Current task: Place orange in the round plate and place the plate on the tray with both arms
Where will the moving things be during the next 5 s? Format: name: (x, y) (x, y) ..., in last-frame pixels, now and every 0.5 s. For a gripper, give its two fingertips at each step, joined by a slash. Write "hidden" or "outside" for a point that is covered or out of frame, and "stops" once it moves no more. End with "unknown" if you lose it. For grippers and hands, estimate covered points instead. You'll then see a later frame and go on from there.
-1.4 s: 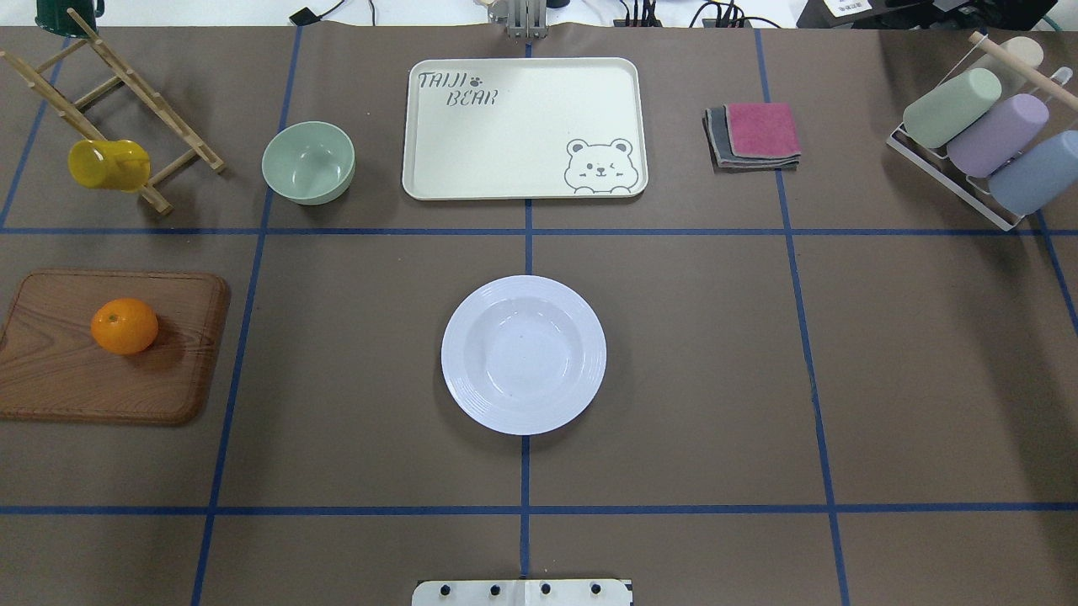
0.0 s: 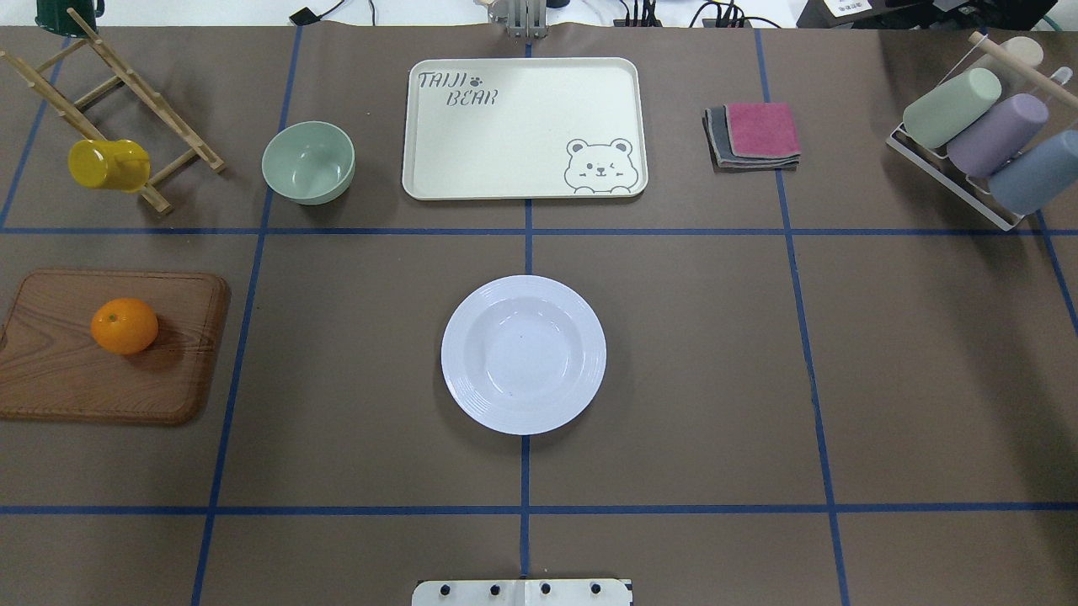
orange: (125, 327) (125, 327) (125, 327) (125, 327) (125, 327) (129, 323) (187, 322) (316, 328) (445, 334) (507, 344) (518, 348)
robot's left gripper: outside outside (11, 286)/(72, 300) (74, 309)/(134, 322) (95, 311)/(154, 324) (104, 314)/(157, 327) (152, 294)/(203, 303) (313, 295)/(369, 295) (445, 319)/(500, 313) (488, 346)/(541, 340) (496, 344)/(551, 337)
robot's right gripper: outside (1059, 239)/outside (1051, 247)/outside (1051, 249)/outside (1052, 249)/outside (1052, 249)/outside (1048, 246)/outside (1020, 231)/outside (964, 225)/(1022, 231) (957, 225)/(1014, 232) (952, 227)/(1009, 233)

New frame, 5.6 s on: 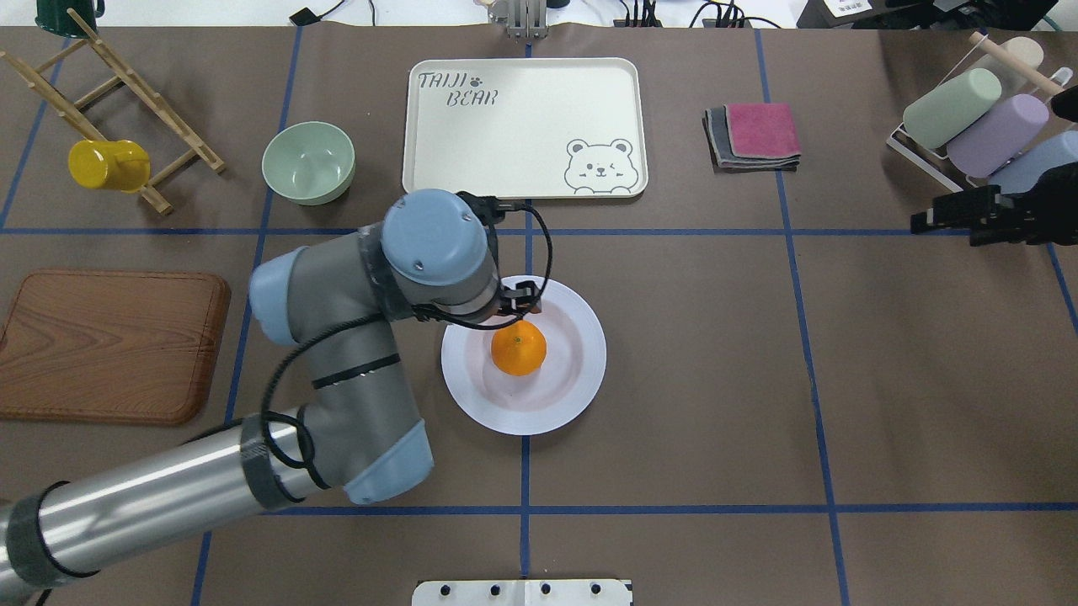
orange: (519, 347) (519, 347) (519, 347) (519, 347) (519, 347) (519, 347) (519, 347) (518, 320) (517, 288) (520, 230) (525, 156)
white round plate: (524, 353) (524, 353) (524, 353) (524, 353) (524, 353) (524, 353) (524, 353) (521, 332) (518, 307) (520, 250) (524, 172)
robot's left gripper: (416, 302)/(482, 302) (193, 250)/(260, 270) outside outside outside outside outside outside outside outside outside
robot's right gripper: (883, 224)/(939, 238) (748, 255)/(800, 287) (651, 317)/(695, 357) (604, 387)/(640, 428) (582, 397)/(608, 441) (566, 369)/(591, 412) (552, 355)/(575, 395) (559, 366)/(565, 378) (558, 350)/(560, 355) (563, 269)/(564, 274) (562, 170)/(564, 175)

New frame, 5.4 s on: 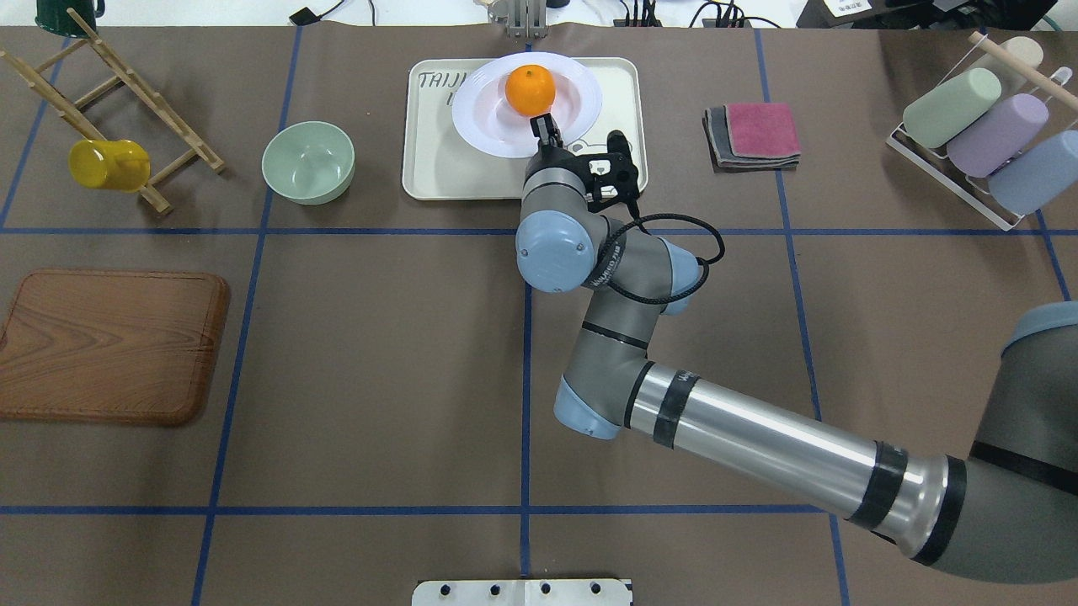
robot's right gripper: (551, 133)/(552, 139) (546, 135)/(553, 153) (551, 149)/(591, 191) (685, 150)/(749, 162) (897, 150)/(965, 140) outside outside outside outside stops

